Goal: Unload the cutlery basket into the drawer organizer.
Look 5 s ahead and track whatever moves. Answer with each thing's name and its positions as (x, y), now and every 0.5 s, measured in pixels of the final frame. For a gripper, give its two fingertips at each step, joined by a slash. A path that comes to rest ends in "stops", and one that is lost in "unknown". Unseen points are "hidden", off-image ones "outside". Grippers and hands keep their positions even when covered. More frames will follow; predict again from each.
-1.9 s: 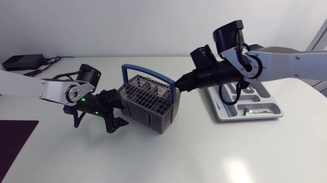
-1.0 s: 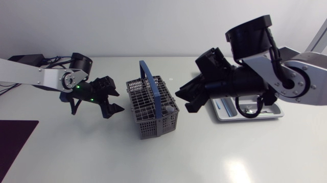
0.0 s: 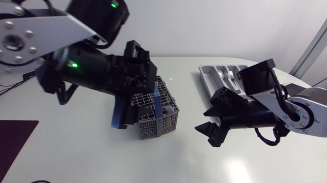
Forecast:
small white spoon: (169, 115) (169, 115) hidden hidden hidden hidden (174, 102) (193, 97) (206, 94) (210, 93) (209, 92)
robot's left gripper: (156, 84)/(150, 117) (175, 97)/(168, 123) (173, 106)/(171, 116) (171, 111)/(170, 114) (172, 110)/(171, 112) (171, 104)/(170, 106) (174, 87)/(173, 89) (192, 76)/(193, 79) (199, 84)/(201, 86) stops
robot's right gripper: (195, 130)/(205, 116) (202, 134)/(213, 120) (206, 135)/(216, 121) (207, 135)/(217, 122) (208, 136)/(218, 121) (209, 133)/(220, 118) (210, 128)/(222, 111) (210, 112)/(227, 94) (204, 98)/(219, 85) (199, 98)/(210, 89) (202, 94)/(205, 91)

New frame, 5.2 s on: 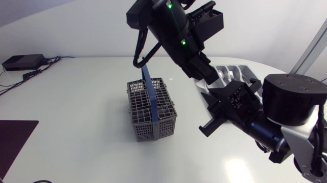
small white spoon: (208, 91) (221, 95) (232, 99) (242, 102) (252, 105) (256, 109) hidden hidden hidden hidden hidden
robot's left gripper: (199, 82)/(201, 84) (188, 66)/(204, 82) (159, 38)/(177, 54) (132, 53)/(145, 69) (112, 63)/(122, 80) (115, 65)/(122, 82) (121, 70)/(127, 87) (131, 78)/(136, 92) (132, 78)/(136, 90) (125, 83)/(129, 96) (118, 83)/(123, 98)
robot's right gripper: (202, 94)/(204, 92) (204, 103)/(206, 100) (236, 103)/(237, 101) (247, 101)/(247, 99) (254, 111)/(254, 109) (257, 112)/(257, 99) (232, 106)/(237, 83) (185, 125)/(185, 122) (169, 132)/(169, 132) (178, 109)/(178, 109) (186, 100)/(186, 100)

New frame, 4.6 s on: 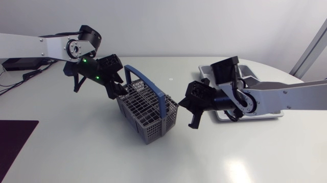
robot's left gripper: (123, 86)/(128, 99) (113, 79)/(119, 95) (110, 95)/(114, 108) (114, 97)/(118, 111) (117, 103)/(120, 119) (118, 103)/(121, 119) (106, 97)/(110, 114) (113, 108)/(116, 123) (120, 107)/(122, 123) (114, 106)/(117, 120) (103, 97)/(109, 113)
robot's right gripper: (179, 105)/(179, 105) (188, 102)/(188, 102) (182, 120)/(182, 120) (183, 113)/(183, 113) (183, 99)/(183, 99) (180, 97)/(180, 97) (183, 94)/(183, 94) (183, 96)/(183, 96) (182, 97)/(182, 97) (186, 94)/(186, 94) (201, 91)/(202, 89)

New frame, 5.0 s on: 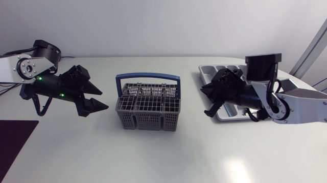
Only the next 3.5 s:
robot's left gripper: (103, 97)/(109, 113) (111, 101)/(117, 117) (118, 103)/(124, 120) (112, 102)/(119, 119) (94, 92)/(107, 106) (73, 89)/(92, 97) (49, 84)/(75, 91) (39, 95)/(68, 100)
robot's right gripper: (201, 91)/(202, 89) (183, 107)/(183, 107) (182, 103)/(182, 103) (195, 97)/(196, 95) (214, 94)/(233, 80) (241, 84)/(270, 75) (266, 88)/(302, 84) (271, 99)/(308, 97)

